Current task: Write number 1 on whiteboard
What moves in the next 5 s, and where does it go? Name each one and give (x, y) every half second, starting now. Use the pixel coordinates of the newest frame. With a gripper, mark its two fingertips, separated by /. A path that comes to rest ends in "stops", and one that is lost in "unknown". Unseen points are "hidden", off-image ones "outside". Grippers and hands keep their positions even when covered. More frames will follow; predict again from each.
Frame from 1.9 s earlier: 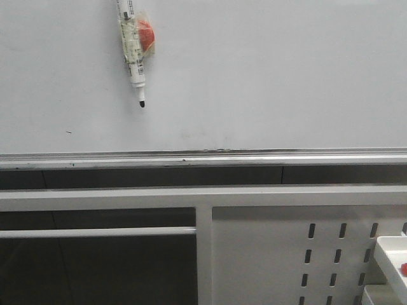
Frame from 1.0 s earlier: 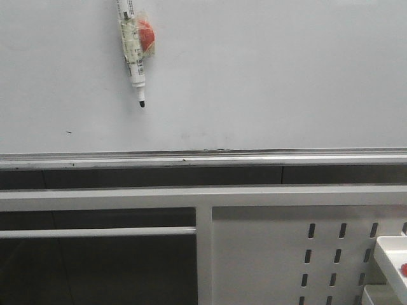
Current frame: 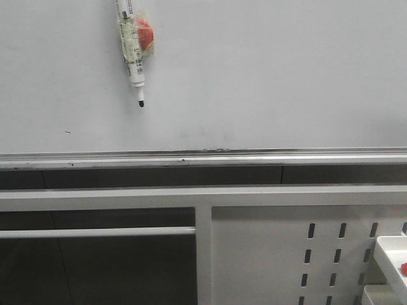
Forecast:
white marker with red magnet: (134, 44) (138, 44) (135, 44) (134, 44) (134, 44) (162, 33) (200, 19) (224, 36) (234, 62) (239, 85) (239, 88)
left gripper: outside outside (48, 57)/(16, 60) (119, 35)/(107, 62) (169, 35)/(155, 62) (198, 38)/(173, 63) (226, 37)/(189, 63) (232, 97)/(195, 77) (227, 148)/(196, 95) (221, 176)/(195, 119) (234, 146)/(197, 69)
right gripper: outside outside outside outside outside outside outside outside (254, 19)/(280, 13) (246, 30)/(280, 24) (249, 22)/(284, 17)

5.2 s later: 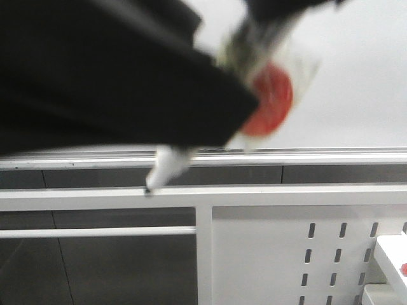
white marker with red magnet: (238, 83) hidden hidden hidden hidden (295, 114) (249, 56) (97, 27) hidden hidden hidden
right gripper: (254, 11)/(286, 6) outside outside outside outside (289, 88)/(322, 118) outside outside outside outside outside

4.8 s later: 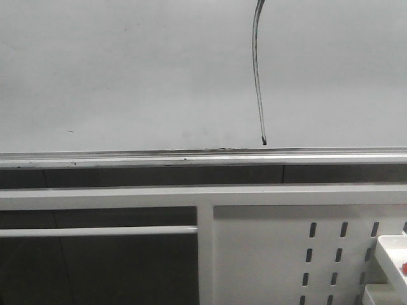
white marker with red magnet: hidden hidden hidden hidden hidden hidden hidden hidden (50, 6) (115, 19) hidden

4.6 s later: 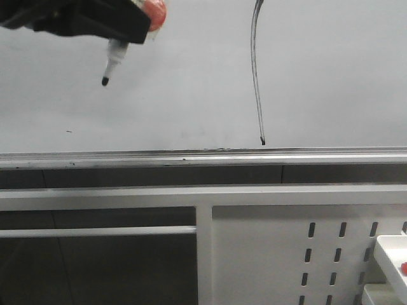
white marker with red magnet: (130, 22) hidden hidden hidden (55, 6) (55, 11) (86, 18) (125, 25) (125, 34) (125, 37) (125, 37)
left gripper: (147, 30)/(124, 19) outside outside outside outside (67, 0)/(43, 0) (101, 3)/(85, 15) (143, 8)/(137, 33) (146, 16)/(136, 43) (147, 19)/(136, 48) (147, 19)/(135, 48)

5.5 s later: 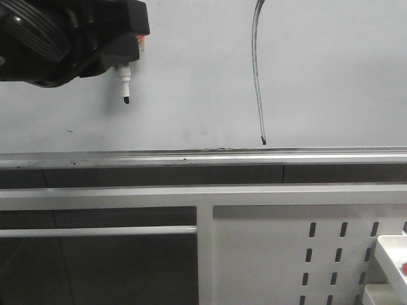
left gripper: (147, 19)/(135, 48) (155, 8)/(146, 41) (153, 14)/(160, 49) (90, 6)/(61, 29) outside outside outside outside outside outside outside

